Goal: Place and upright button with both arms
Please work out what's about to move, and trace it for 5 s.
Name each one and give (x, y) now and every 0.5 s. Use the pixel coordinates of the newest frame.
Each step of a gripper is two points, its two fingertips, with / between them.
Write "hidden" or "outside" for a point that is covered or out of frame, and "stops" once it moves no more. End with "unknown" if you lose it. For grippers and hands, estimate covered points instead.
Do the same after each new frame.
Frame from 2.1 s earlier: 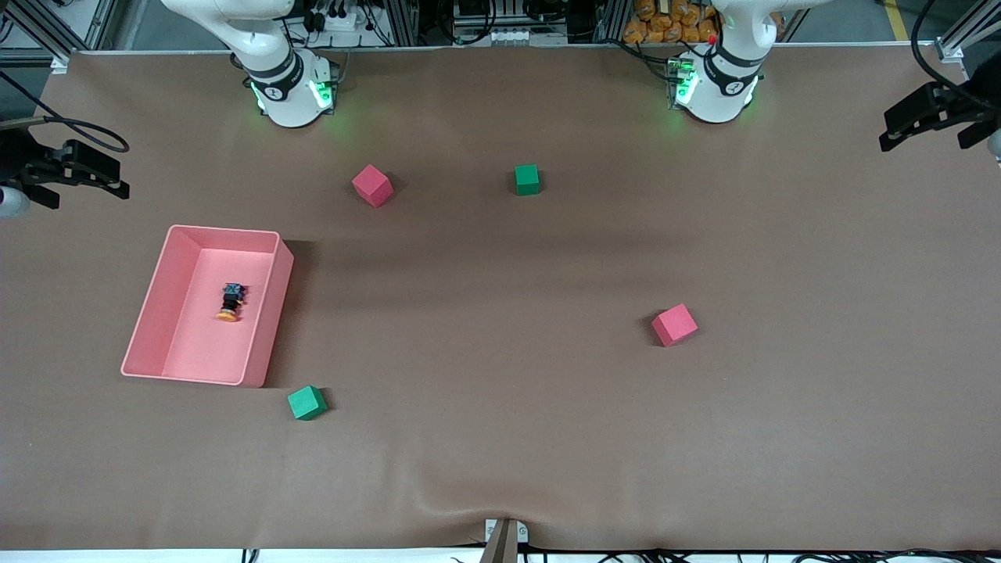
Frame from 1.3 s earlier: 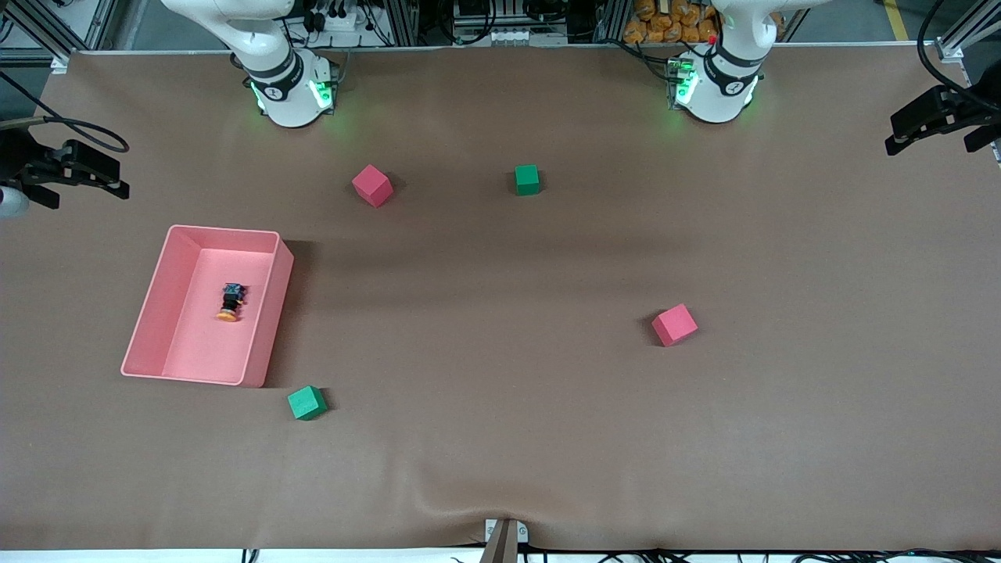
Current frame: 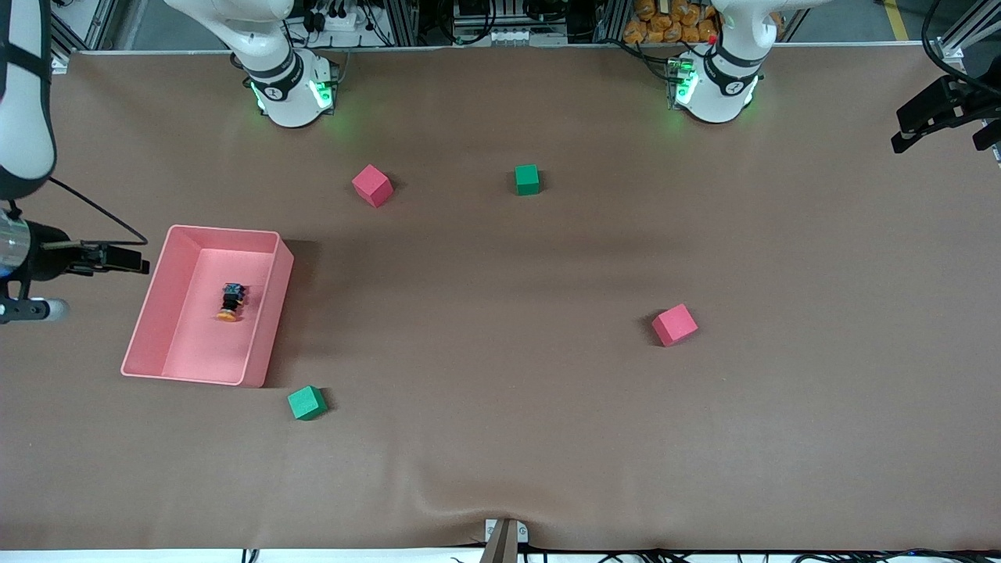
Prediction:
black push button with orange cap: (232, 302) (232, 302) (232, 302) (232, 302) (230, 302) (227, 302) (206, 300) (257, 299) (367, 298) (499, 292) hidden
robot's left gripper: (897, 148)/(974, 144) (892, 161)/(969, 158) (891, 162)/(967, 159) (889, 163)/(965, 160) (883, 169)/(957, 166) (859, 173)/(931, 173) (855, 173)/(926, 173) (869, 177)/(938, 174) (867, 175)/(937, 173) (862, 173)/(932, 171) (834, 183)/(901, 184)
robot's right gripper: (95, 270)/(146, 268) (142, 284)/(186, 285) (190, 295)/(230, 297) (204, 298)/(241, 302) (215, 301)/(246, 304) (222, 304)/(237, 306) (205, 301)/(221, 302) (207, 309)/(226, 307) (372, 306)/(392, 305) (501, 305)/(519, 301) (522, 293)/(539, 291)

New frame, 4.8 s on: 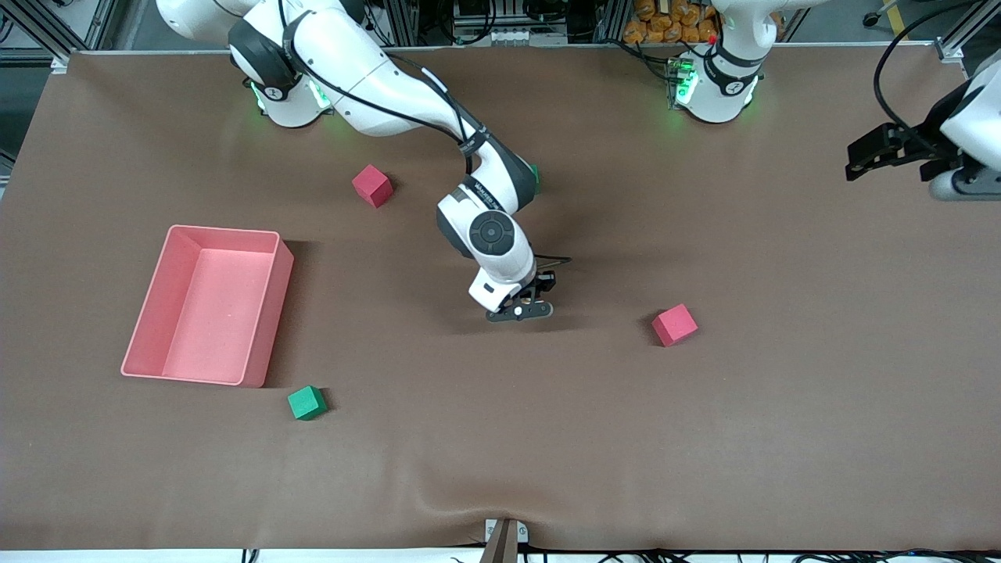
black push button with orange cap: hidden hidden (529, 289) (529, 289) hidden hidden hidden hidden hidden hidden (494, 279)
robot's left gripper: (850, 175)/(920, 174) (760, 205)/(821, 213) (677, 238)/(729, 253) (593, 265)/(639, 280) (526, 284)/(568, 290) (509, 277)/(546, 281) (510, 274)/(541, 277) (515, 275)/(540, 278) (516, 280)/(533, 280) (483, 265)/(501, 259) (475, 273)/(491, 264)
robot's right gripper: (519, 295)/(536, 293) (518, 293)/(542, 290) (505, 299)/(547, 298) (394, 337)/(439, 349) (229, 330)/(276, 345) (131, 285)/(185, 297) (73, 229)/(130, 247) (88, 206)/(142, 223) (42, 203)/(106, 218) (33, 202)/(97, 215) (40, 197)/(104, 210)

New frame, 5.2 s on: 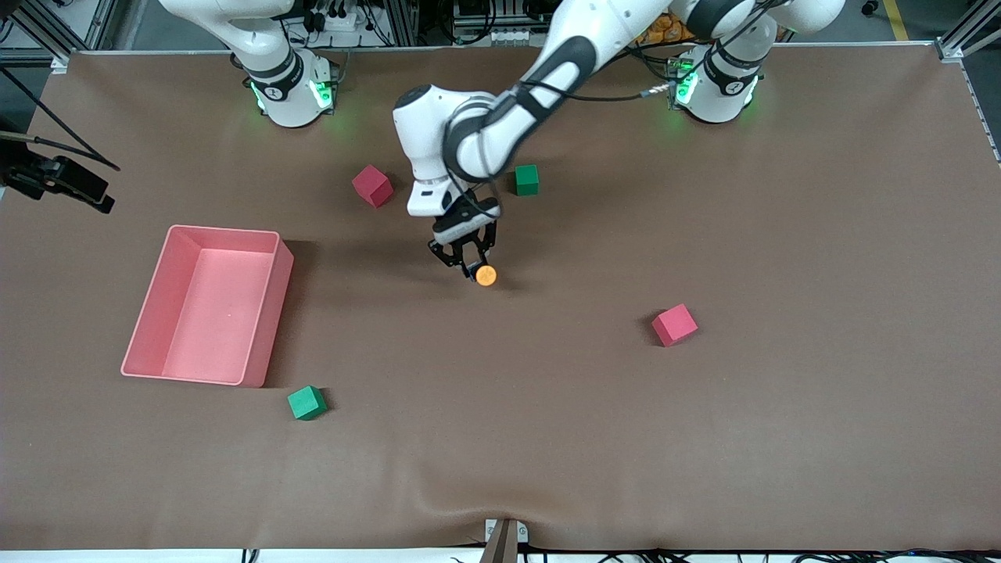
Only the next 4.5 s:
black push button with orange cap: (485, 277) (488, 296) (494, 306) stops
robot's left gripper: (468, 276)/(484, 268) (478, 305)/(495, 300) (488, 316)/(505, 312) (474, 305)/(512, 292) (446, 215)/(483, 194) (493, 163)/(544, 137) (684, 177)/(752, 162) (844, 192)/(914, 181) (900, 191)/(966, 182) (858, 160)/(925, 156)

